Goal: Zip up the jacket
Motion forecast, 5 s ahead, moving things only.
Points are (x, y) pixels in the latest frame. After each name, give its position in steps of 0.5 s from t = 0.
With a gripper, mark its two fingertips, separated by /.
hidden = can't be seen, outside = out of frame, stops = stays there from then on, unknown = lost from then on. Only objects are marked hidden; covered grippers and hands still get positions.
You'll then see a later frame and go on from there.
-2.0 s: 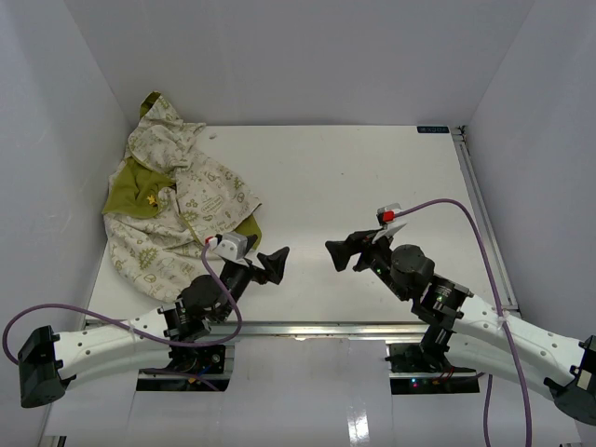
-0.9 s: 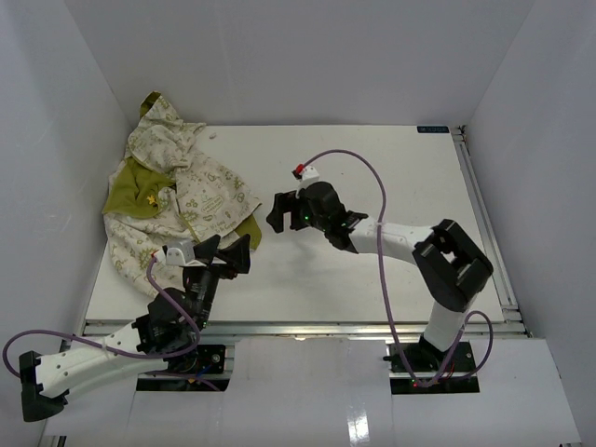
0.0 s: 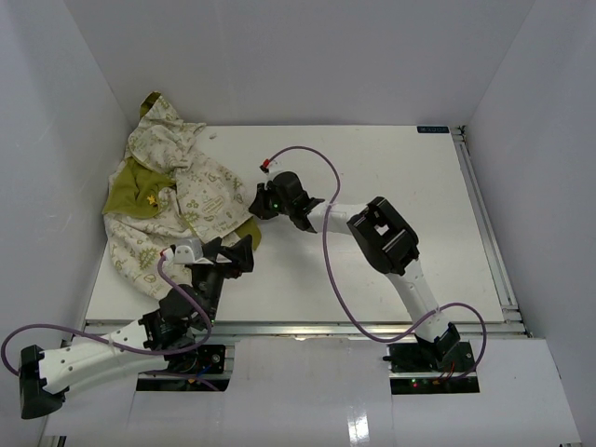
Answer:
cream printed jacket with green lining: (173, 207) (237, 219) (262, 228) (277, 233) (274, 212) (273, 212) (269, 213) (266, 216) (263, 221) stops
robot's left gripper: (221, 236)/(249, 234) (232, 236)/(261, 238) (223, 230)/(251, 223) (205, 269)/(226, 253) (214, 204)/(214, 204) (244, 179)/(271, 175) (254, 236)/(269, 235) (236, 248)/(236, 248) (211, 240)/(233, 227) (186, 222)/(198, 206) (204, 212)/(210, 204)
robot's right gripper: (251, 209)/(251, 209) (365, 214)/(365, 214) (393, 208)/(413, 218) (383, 209)/(405, 213) (344, 232)/(364, 229) (330, 252)/(350, 246) (324, 257)/(342, 250) stops

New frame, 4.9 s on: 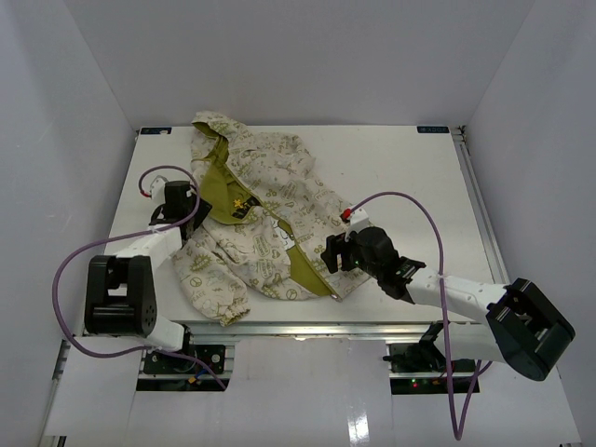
cream printed jacket with green lining: (263, 221) (263, 221) (263, 221) (263, 221) (263, 221) (263, 221) (263, 221) (263, 224) (258, 223) (249, 217) (241, 212)
robot's left gripper: (198, 216)/(206, 205) (210, 195)/(210, 195) (209, 179)/(210, 178) (229, 190)/(251, 181) (249, 213)/(267, 209) (256, 216)/(257, 216) (265, 215)/(265, 215) (278, 269)/(278, 269) (261, 276)/(275, 276) (227, 255)/(233, 250) (195, 201)/(202, 195)
robot's right gripper: (321, 255)/(340, 246) (321, 257)/(341, 248) (321, 258)/(340, 249) (320, 257)/(339, 248) (320, 255)/(340, 246) (322, 256)/(342, 247) (322, 258)/(342, 248) (322, 257)/(341, 248) (320, 251)/(341, 242) (322, 240)/(344, 234) (314, 256)/(334, 249)

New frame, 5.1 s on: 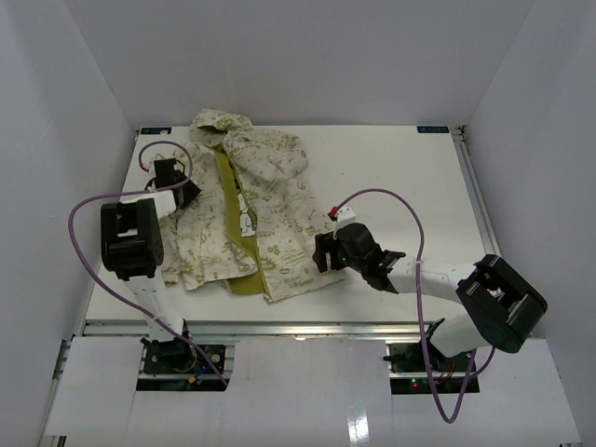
cream printed jacket with green lining: (240, 211) (229, 214) (228, 215) (232, 214) (256, 223) stops
robot's left gripper: (190, 199)/(196, 192) (217, 183)/(236, 173) (242, 224)/(263, 219) (254, 229)/(276, 228) (248, 228)/(272, 227) stops
robot's right gripper: (313, 256)/(333, 249) (298, 260)/(315, 251) (302, 239)/(324, 231) (316, 226)/(316, 226) (347, 222)/(366, 222) (315, 264)/(329, 256) (319, 285)/(333, 276) (326, 293)/(340, 285) (324, 293)/(339, 285) (324, 296)/(339, 287) (327, 290)/(331, 288)

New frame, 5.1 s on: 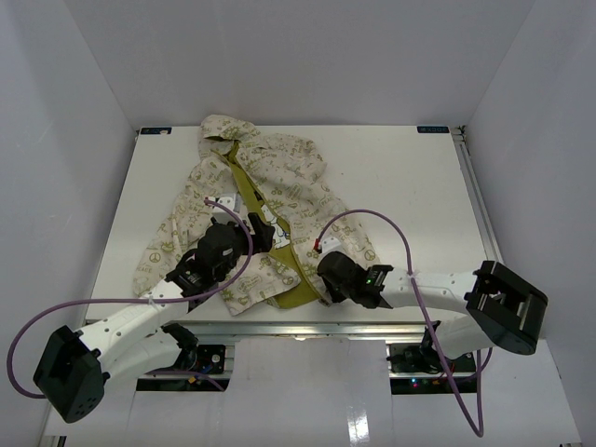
robot's left gripper: (249, 227)/(272, 227) (250, 229)/(274, 229) (251, 230)/(274, 230) (252, 230)/(275, 230) (252, 230)/(275, 230) (255, 231)/(277, 231) (275, 252)/(290, 254) (293, 273)/(300, 276) (294, 272)/(302, 276) (297, 270)/(301, 272) (300, 271)/(301, 272)
robot's right gripper: (329, 289)/(331, 288) (323, 280)/(326, 278) (325, 297)/(335, 290) (320, 300)/(331, 291) (326, 296)/(326, 296) (324, 285)/(324, 285) (316, 273)/(316, 273) (310, 270)/(310, 270) (305, 273)/(305, 273) (304, 276)/(304, 276) (304, 278)/(304, 278)

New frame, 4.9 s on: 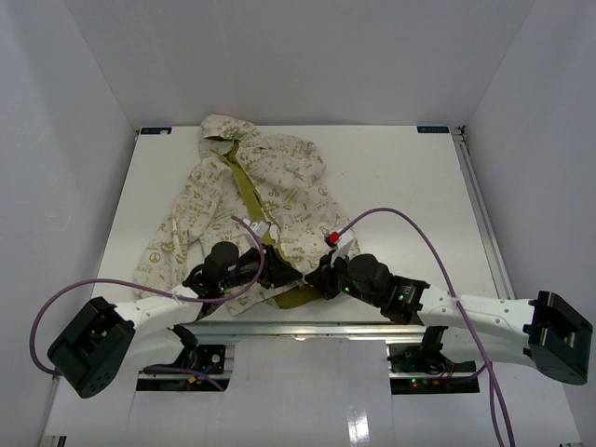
robot's left gripper: (298, 273)/(302, 274) (299, 273)/(299, 273) (301, 271)/(301, 271) (300, 273)/(300, 273) (300, 273)/(300, 273) (299, 274)/(299, 274) (299, 275)/(299, 275) (288, 263)/(300, 269) (265, 268)/(279, 267) (267, 283)/(280, 282) (252, 266)/(254, 266)
robot's right gripper: (305, 277)/(305, 277) (300, 285)/(308, 277) (297, 289)/(306, 277) (297, 284)/(303, 276) (296, 285)/(303, 276) (298, 282)/(301, 279) (299, 282)/(299, 281) (302, 279)/(302, 279) (313, 271)/(313, 271) (318, 272)/(318, 272) (320, 271)/(320, 271)

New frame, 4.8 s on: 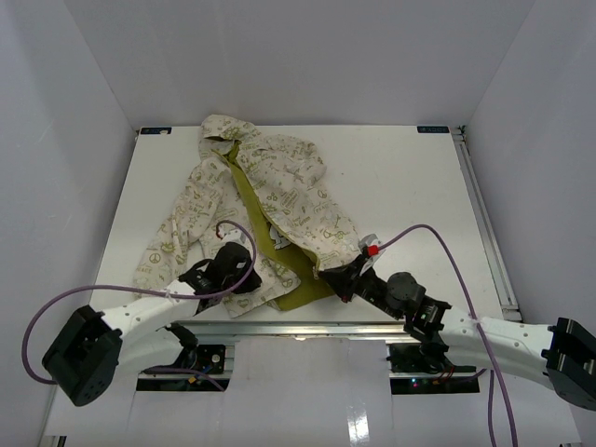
robot's left gripper: (260, 279)/(260, 279) (258, 269)/(270, 265) (277, 265)/(290, 260) (279, 277)/(292, 273) (274, 282)/(279, 280) (266, 281)/(277, 277) (273, 281)/(283, 276) (277, 287)/(286, 282) (278, 283)/(285, 279) (277, 280)/(277, 280) (286, 262)/(286, 262)
robot's right gripper: (319, 272)/(319, 272) (322, 271)/(322, 271) (329, 267)/(329, 267) (335, 265)/(335, 265) (338, 264)/(338, 264) (339, 264)/(339, 264) (340, 265)/(340, 265) (341, 265)/(341, 265) (342, 264)/(342, 264) (342, 265)/(342, 265) (326, 275)/(326, 275)

